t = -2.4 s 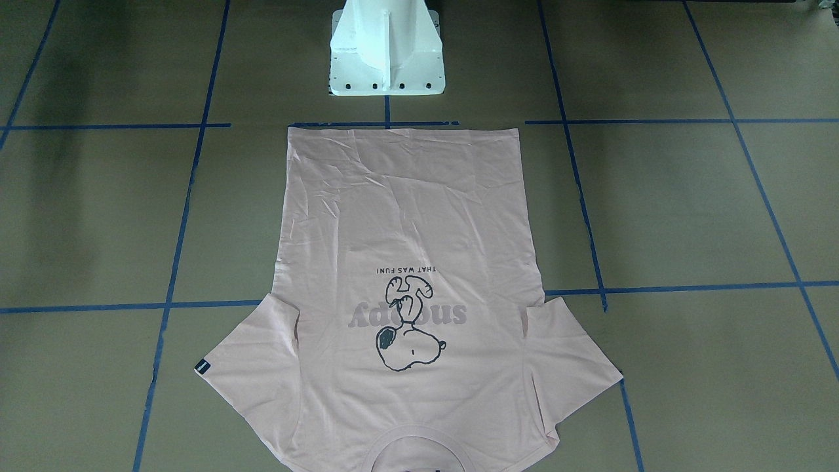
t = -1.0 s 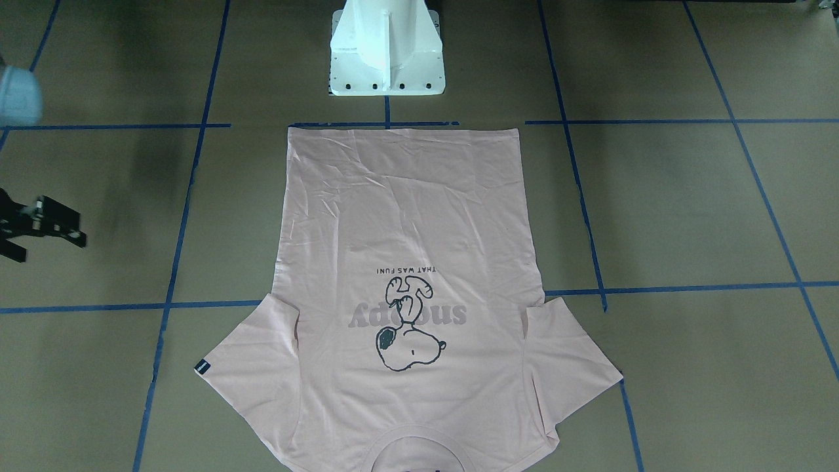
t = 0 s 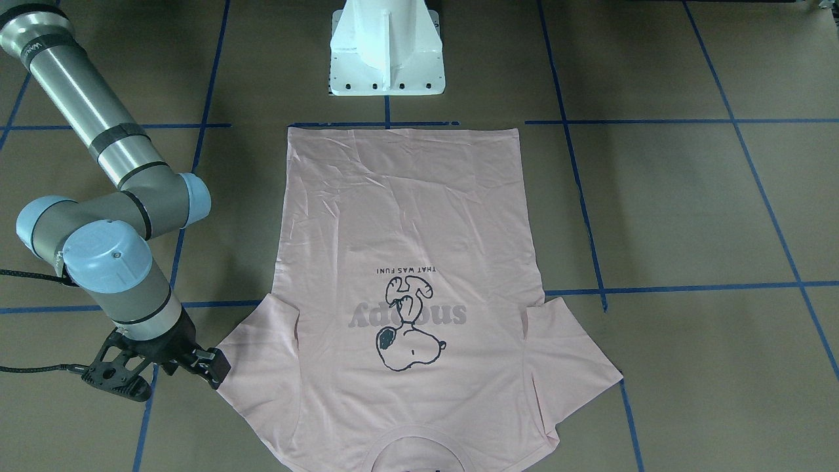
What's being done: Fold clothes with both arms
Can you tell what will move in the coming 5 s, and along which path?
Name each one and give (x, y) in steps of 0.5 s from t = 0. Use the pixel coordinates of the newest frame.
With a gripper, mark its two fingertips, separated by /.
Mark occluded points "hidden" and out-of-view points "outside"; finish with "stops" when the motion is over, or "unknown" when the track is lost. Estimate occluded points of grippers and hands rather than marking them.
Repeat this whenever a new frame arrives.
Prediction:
robot's left gripper: outside outside outside outside outside outside outside outside/(797, 182) (717, 249)/(670, 243) (664, 325)/(620, 327) (658, 361)/(619, 363)
robot's right gripper: (219, 386)/(176, 373) (212, 389)/(175, 377) (213, 383)/(190, 376) (211, 377)/(209, 376) (262, 366)/(261, 366) (305, 374)/(305, 374) (318, 389)/(317, 388) (341, 381)/(318, 374) (335, 319)/(286, 313) (313, 271)/(267, 270) (303, 263)/(258, 263)

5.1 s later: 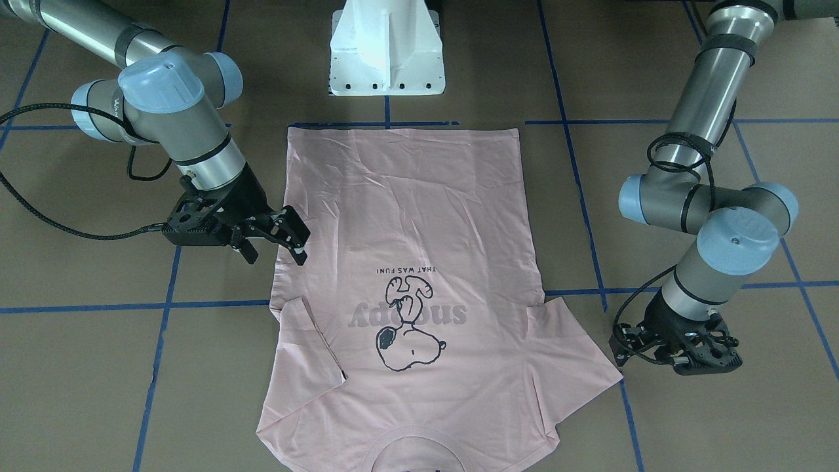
robot's left gripper: (657, 362)/(618, 364) (641, 377)/(609, 379) (631, 381)/(608, 381) (621, 380)/(615, 380) (607, 381)/(606, 381) (535, 368)/(535, 368) (503, 369)/(502, 369) (492, 380)/(491, 380) (496, 383)/(487, 384) (494, 330)/(468, 332) (501, 281)/(477, 280)
robot's right gripper: (303, 263)/(257, 263) (301, 264)/(256, 263) (301, 264)/(256, 263) (301, 264)/(255, 263) (300, 265)/(255, 264) (297, 266)/(252, 264) (295, 266)/(250, 264) (295, 266)/(250, 264) (295, 267)/(250, 265) (307, 254)/(264, 252) (348, 169)/(307, 163)

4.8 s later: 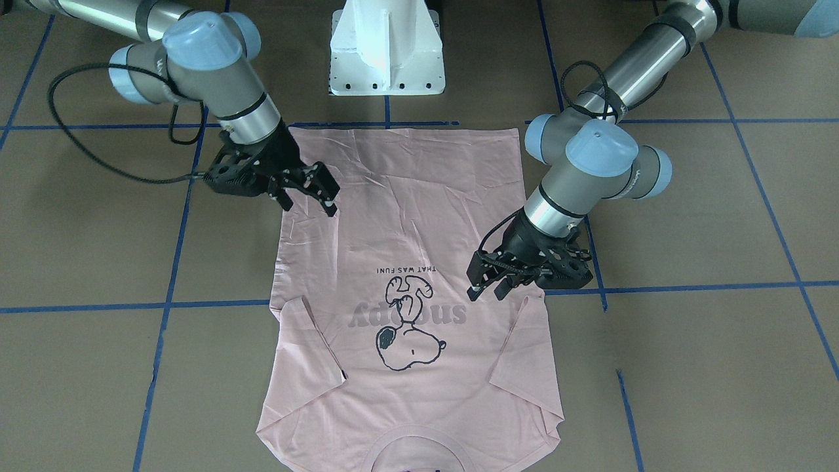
robot's left gripper: (495, 298)/(470, 298) (511, 267)/(486, 266) (516, 261)/(490, 260) (519, 261)/(493, 259) (519, 259)/(493, 257) (519, 248)/(493, 249) (512, 178)/(489, 182) (524, 139)/(501, 146) (520, 134)/(496, 141) (524, 135)/(501, 143) (528, 134)/(506, 142)
robot's right gripper: (334, 213)/(293, 209) (331, 144)/(293, 134) (309, 143)/(277, 128) (307, 144)/(279, 130) (300, 141)/(290, 136) (299, 136)/(298, 135) stops

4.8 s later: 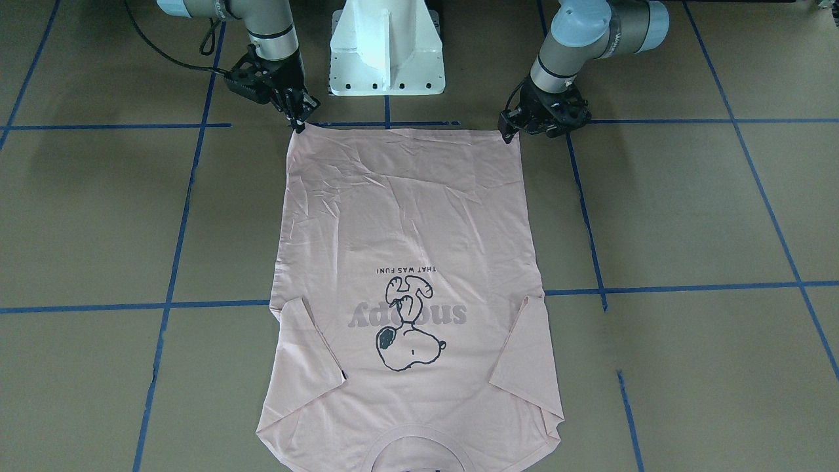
pink Snoopy T-shirt: (409, 312) (409, 312) (409, 312) (410, 311) (408, 304) (400, 287) (393, 275) (394, 296) (395, 318) (396, 329) (396, 333)
robot's left gripper: (528, 135)/(505, 143) (527, 134)/(505, 141) (525, 133)/(506, 140) (521, 134)/(508, 138) (513, 133)/(512, 133) (499, 109)/(498, 109) (486, 95)/(485, 96) (492, 153)/(491, 153) (530, 249)/(529, 249) (545, 304)/(544, 305) (539, 352)/(538, 352)
robot's right gripper: (301, 133)/(300, 132) (301, 133)/(300, 132) (301, 132)/(300, 132) (300, 132)/(299, 132) (299, 131)/(299, 131) (284, 109)/(284, 109) (276, 90)/(276, 89) (283, 173)/(282, 173) (261, 274)/(260, 274) (250, 335)/(249, 335) (252, 376)/(252, 375)

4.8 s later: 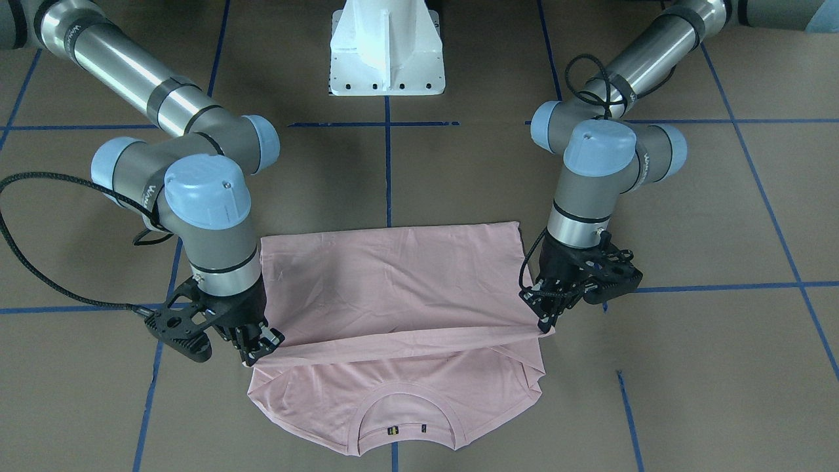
robot's left gripper: (544, 331)/(543, 331) (536, 365)/(535, 366) (543, 368)/(542, 368) (544, 364)/(542, 365) (550, 342)/(540, 345) (545, 330)/(533, 333) stops
robot's right gripper: (252, 361)/(251, 361) (251, 383)/(250, 383) (257, 391)/(256, 390) (257, 393)/(255, 392) (269, 404)/(245, 390) (279, 317)/(256, 306) (278, 254)/(255, 244) (280, 255)/(258, 242) (277, 257)/(258, 245) (274, 258)/(261, 250) (270, 250)/(270, 250)

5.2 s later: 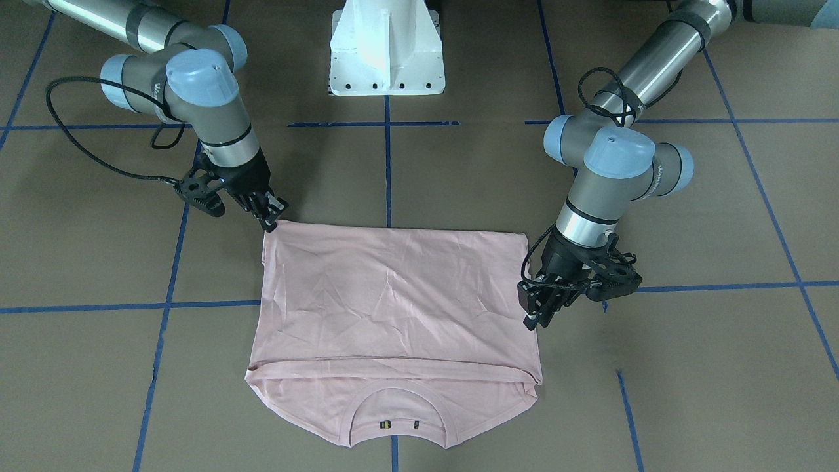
pink Snoopy T-shirt: (395, 328) (356, 253) (345, 219) (344, 213) (344, 213) (345, 214) (345, 214) (345, 214) (351, 216) (359, 220) (368, 224)
robot's left gripper: (540, 327)/(527, 330) (527, 316)/(514, 318) (500, 270)/(488, 273) (490, 204)/(480, 210) (499, 197)/(489, 203) (494, 195)/(483, 201) (492, 197)/(480, 204) (495, 201)/(482, 208) (490, 199)/(481, 204) (486, 203)/(486, 203) (507, 232)/(507, 232)
robot's right gripper: (272, 233)/(271, 233) (291, 121)/(290, 121) (301, 76)/(298, 75) (304, 87)/(278, 78) (289, 116)/(259, 104) (283, 140)/(253, 126) (281, 145)/(252, 130) stops

